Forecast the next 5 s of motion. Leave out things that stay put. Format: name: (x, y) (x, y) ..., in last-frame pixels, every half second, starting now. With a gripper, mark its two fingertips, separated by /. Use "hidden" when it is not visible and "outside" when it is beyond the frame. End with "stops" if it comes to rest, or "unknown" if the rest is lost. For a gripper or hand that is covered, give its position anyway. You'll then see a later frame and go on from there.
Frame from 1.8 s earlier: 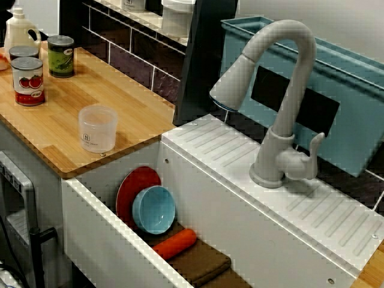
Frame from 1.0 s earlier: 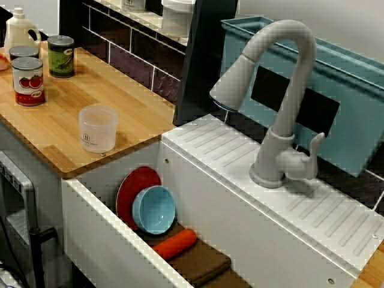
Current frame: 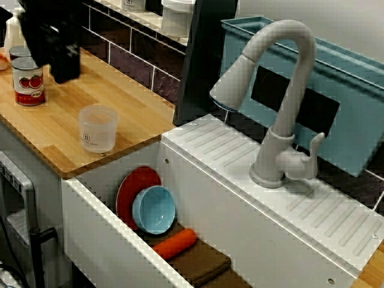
clear plastic cup: (98, 128) (98, 128) (98, 128) (98, 128) (98, 128) (98, 128) (98, 128) (96, 128) (91, 129) (77, 103) (59, 53)
black robot gripper: (41, 64)/(64, 80) (63, 94)/(89, 112) (80, 110)/(108, 128) (88, 103)/(116, 121) (97, 97)/(124, 114) (97, 108)/(125, 126) (97, 118)/(124, 137) (94, 129)/(116, 144) (93, 139)/(106, 147) (85, 115)/(91, 119) (69, 61)/(75, 64)

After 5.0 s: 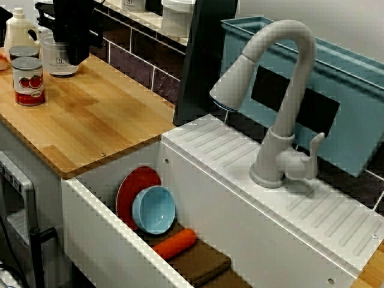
clear plastic cup: (59, 53) (53, 43) (32, 31) (20, 28) (18, 33) (20, 40) (20, 43) (21, 44) stops
black robot gripper: (69, 61)/(75, 64) (62, 51)/(68, 55) (41, 39)/(47, 43) (29, 37)/(35, 41) (27, 42)/(33, 46) (29, 49)/(36, 52) (28, 49)/(39, 54) (23, 45)/(45, 54) (19, 42)/(52, 53) (17, 37)/(49, 47) (15, 34)/(47, 43)

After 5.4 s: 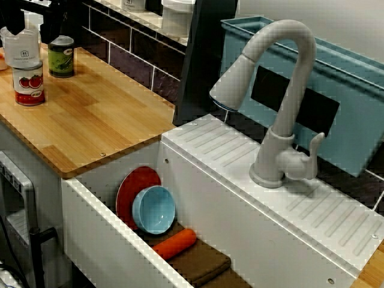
black robot gripper: (15, 34)/(47, 43) (15, 33)/(47, 42) (16, 30)/(48, 39) (17, 27)/(49, 36) (17, 24)/(49, 33) (15, 19)/(45, 29) (16, 14)/(41, 26) (17, 12)/(39, 24) (19, 10)/(37, 23) (18, 9)/(35, 20) (12, 6)/(30, 18)

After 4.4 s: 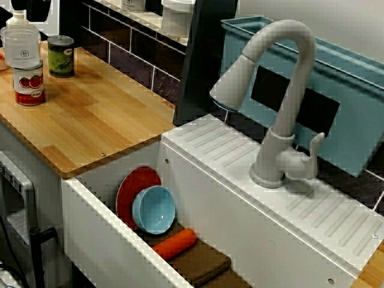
clear plastic cup: (21, 46) (21, 46) (21, 46) (21, 46) (21, 46) (21, 46) (21, 46) (24, 46) (26, 46) (28, 39) (38, 35)
black robot gripper: (19, 9)/(36, 21) (13, 7)/(31, 18) (8, 4)/(25, 16) (6, 12)/(23, 22) (4, 19)/(21, 29) (3, 21)/(21, 30) (2, 23)/(22, 32) (8, 31)/(22, 38) (14, 39)/(22, 43) (17, 35)/(23, 38) (26, 31)/(32, 35)

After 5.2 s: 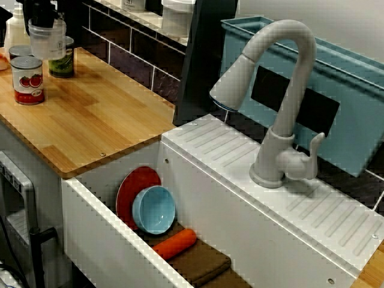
clear plastic cup: (47, 38) (58, 49) (69, 59) (82, 71) (98, 88) (106, 99) (113, 110) (115, 115) (113, 116) stops
black robot gripper: (35, 34)/(41, 38) (44, 45)/(50, 49) (53, 56)/(60, 61) (64, 69)/(72, 74) (81, 85)/(89, 90) (87, 94)/(96, 99) (93, 104)/(103, 109) (92, 98)/(103, 106) (85, 83)/(99, 94) (78, 67)/(95, 83) (74, 67)/(92, 84)

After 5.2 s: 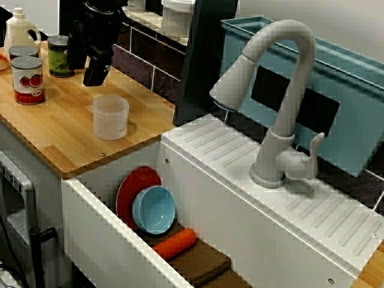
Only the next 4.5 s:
clear plastic cup: (110, 118) (111, 118) (113, 118) (113, 118) (113, 118) (123, 165) (133, 211) (137, 229) stops
light blue bowl: (154, 210) (154, 210) (154, 210) (154, 210) (154, 210) (155, 211) (157, 212) (158, 214) (158, 216) (159, 218)
black robot gripper: (73, 68)/(91, 85) (71, 83)/(89, 100) (74, 89)/(95, 106) (75, 90)/(101, 103) (79, 88)/(108, 98) (76, 100)/(108, 110) (73, 113)/(108, 122) (69, 107)/(103, 116) (65, 87)/(96, 99) (62, 72)/(89, 86)

